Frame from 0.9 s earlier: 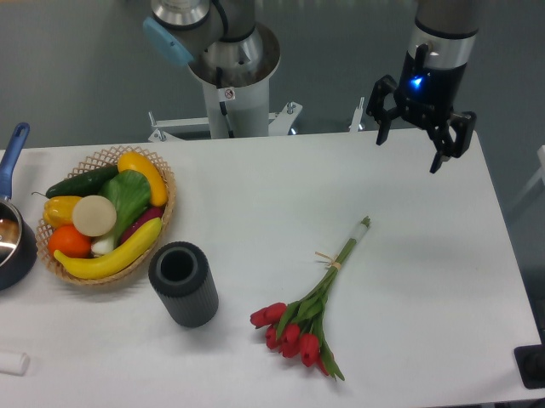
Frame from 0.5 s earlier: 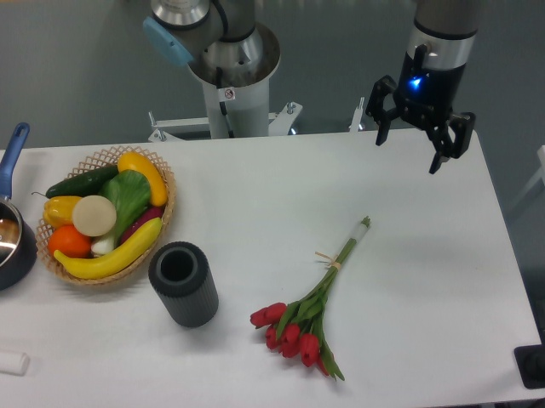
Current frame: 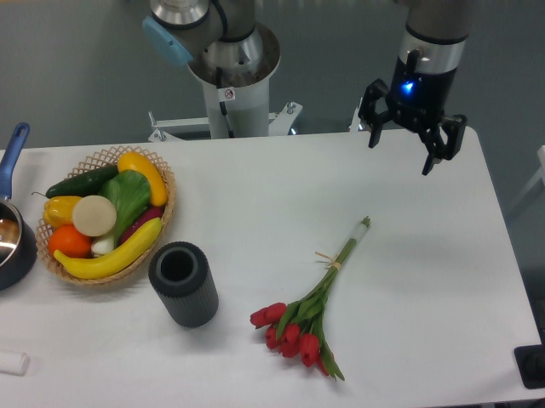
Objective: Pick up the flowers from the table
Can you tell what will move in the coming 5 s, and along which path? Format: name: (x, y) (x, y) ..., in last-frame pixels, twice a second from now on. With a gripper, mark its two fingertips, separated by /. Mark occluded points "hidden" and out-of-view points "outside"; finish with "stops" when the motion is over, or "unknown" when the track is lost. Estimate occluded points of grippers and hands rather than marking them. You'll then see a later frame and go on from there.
gripper: (424, 171)/(376, 146) (413, 182)/(362, 162) (391, 218)/(341, 198) (379, 249)/(331, 230) (361, 270)/(317, 250) (352, 286)/(311, 265) (345, 290)/(305, 268) (345, 295)/(306, 272) (343, 295)/(306, 273) (342, 297)/(305, 274) (338, 298)/(302, 275)

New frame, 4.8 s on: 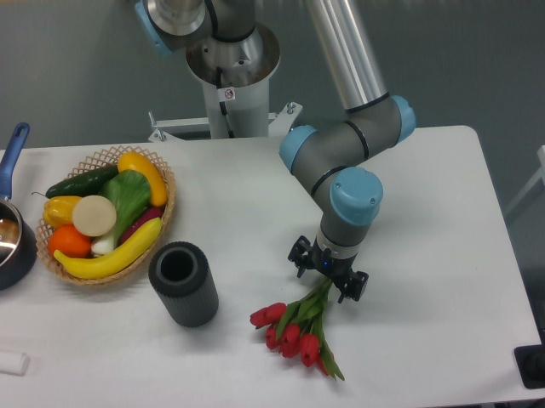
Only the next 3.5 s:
bouquet of red tulips: (310, 306) (309, 306) (308, 305) (312, 306) (327, 308) (344, 307) (363, 295) (371, 280)
gripper: (341, 298)/(304, 275) (335, 297)/(304, 277) (329, 294)/(311, 283) (328, 293)/(315, 285) (354, 288)/(339, 281) (364, 287)/(348, 281) (382, 265)/(362, 258) (385, 258)/(364, 251)

